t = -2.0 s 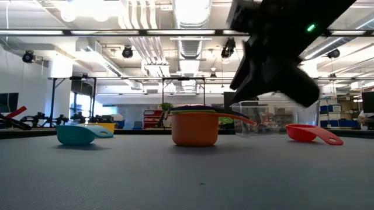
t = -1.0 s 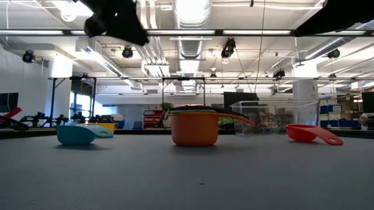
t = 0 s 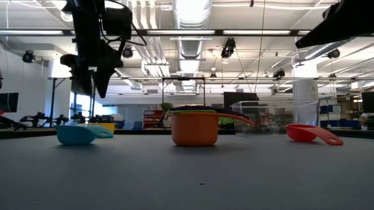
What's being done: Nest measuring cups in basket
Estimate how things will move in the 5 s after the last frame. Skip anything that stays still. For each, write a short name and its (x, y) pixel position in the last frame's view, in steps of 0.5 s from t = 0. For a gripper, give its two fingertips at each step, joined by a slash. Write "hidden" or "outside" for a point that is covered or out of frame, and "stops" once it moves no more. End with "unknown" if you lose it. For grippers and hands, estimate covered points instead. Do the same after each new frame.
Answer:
yellow measuring cup: (99, 130) (99, 130) (102, 129) (106, 128) (110, 128) (125, 114) (160, 71) (195, 39) (209, 21) (209, 17) (210, 17)
robot's left gripper: (89, 95)/(101, 98) (79, 118)/(92, 121) (78, 129)/(91, 133) (79, 132)/(92, 135) (89, 133)/(94, 134) (109, 119)/(114, 118) (148, 73)/(154, 69) (191, 55)/(199, 54) (191, 30)/(200, 31) (192, 38)/(202, 39) (193, 39)/(202, 41)
robot's right gripper: (302, 43)/(299, 45) (302, 43)/(299, 45) (302, 43)/(299, 45) (301, 42)/(298, 44) (302, 48)/(299, 49) (301, 47)/(299, 48) (292, 36)/(293, 38) (261, 23)/(263, 29) (257, 4)/(256, 14) outside/(247, 3) (225, 2)/(228, 9)

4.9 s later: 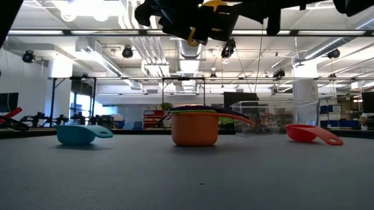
yellow measuring cup: (210, 17) (210, 17) (210, 13) (220, 19) (230, 25) (234, 39) (236, 52) (233, 60) (225, 74) (210, 97) (206, 99)
robot's left gripper: (193, 39)/(202, 41) (193, 37)/(203, 39) (194, 31)/(204, 34) (195, 24)/(212, 27) outside (189, 33)/(196, 32) outside outside outside outside outside
robot's right gripper: outside/(230, 7) (223, 11)/(227, 15) (223, 16)/(223, 16) (224, 20)/(224, 20) (237, 15)/(237, 15) (236, 29)/(236, 29) (236, 38)/(236, 38) (234, 41)/(234, 41) (216, 62)/(216, 62) (197, 86)/(197, 86) (196, 87)/(195, 87)

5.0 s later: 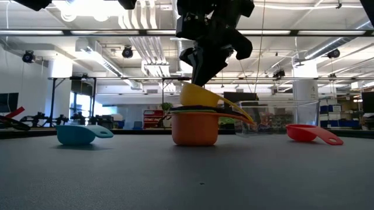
yellow measuring cup: (206, 99) (203, 112) stops
turquoise measuring cup: (81, 134) (81, 134) (81, 134) (81, 134) (81, 134) (81, 134) (81, 134) (81, 134) (86, 132) stops
robot's left gripper: outside outside outside outside (131, 49)/(135, 46) (92, 94)/(90, 97) (72, 116)/(68, 121) (69, 125)/(66, 130) (94, 104)/(94, 104) (104, 91)/(104, 91) (69, 122)/(69, 127)
robot's right gripper: (196, 87)/(195, 87) (205, 82)/(199, 81) (248, 49)/(242, 52) (294, 17)/(283, 25) (297, 14)/(286, 23) (298, 16)/(287, 26) (297, 18)/(287, 28) (295, 29)/(285, 37) (291, 30)/(282, 37) stops

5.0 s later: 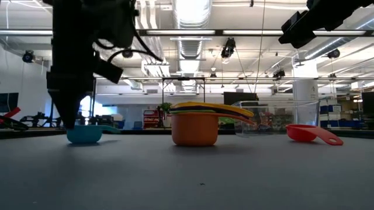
turquoise measuring cup: (88, 133) (75, 130) (114, 98) (163, 88) (202, 84) (199, 102) (198, 109) stops
red measuring cup: (310, 134) (310, 134) (310, 134) (310, 134) (310, 134) (310, 134) (310, 134) (310, 134) (310, 134) (309, 134) (295, 110)
robot's left gripper: (69, 122)/(69, 127) (67, 134)/(67, 136) (113, 101)/(113, 101) (168, 70)/(167, 70) (191, 89)/(190, 90) (193, 89)/(186, 93) (183, 70)/(180, 73) (209, 14)/(213, 9) outside stops
robot's right gripper: (291, 30)/(282, 37) (291, 30)/(282, 37) (291, 30)/(281, 37) (291, 30)/(282, 38) (292, 32)/(283, 39) (292, 32)/(283, 40) (288, 52)/(284, 58) (309, 83)/(311, 85) (304, 110)/(309, 112) (305, 124)/(310, 126) (295, 113)/(295, 113)

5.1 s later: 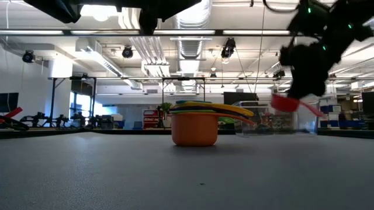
red measuring cup: (291, 104) (252, 59) (224, 72) (217, 85) (211, 99) (207, 107) stops
robot's left gripper: outside outside (152, 2)/outside (151, 1)/outside (151, 2)/outside (152, 7)/outside (159, 7)/outside outside outside outside outside
robot's right gripper: (284, 100)/(284, 100) (245, 52)/(245, 52) (210, 68)/(210, 68) (193, 94)/(193, 94) (195, 81)/(191, 83) (243, 46)/(233, 54) (315, 55)/(306, 66) (340, 72)/(335, 83) (344, 68)/(344, 81) (342, 66)/(351, 80) (339, 69)/(344, 83)

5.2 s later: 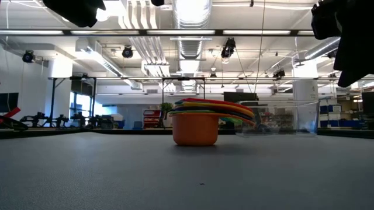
dark blue measuring cup: hidden hidden hidden hidden hidden hidden hidden hidden (341, 130) (339, 133) (335, 138)
robot's right gripper: (340, 67)/(343, 81) (349, 65)/(352, 80) (337, 71)/(341, 84) (341, 51)/(345, 65) (356, 77)/(363, 88) outside outside outside (351, 124)/(351, 124) (313, 114)/(313, 113) (329, 107)/(336, 107)

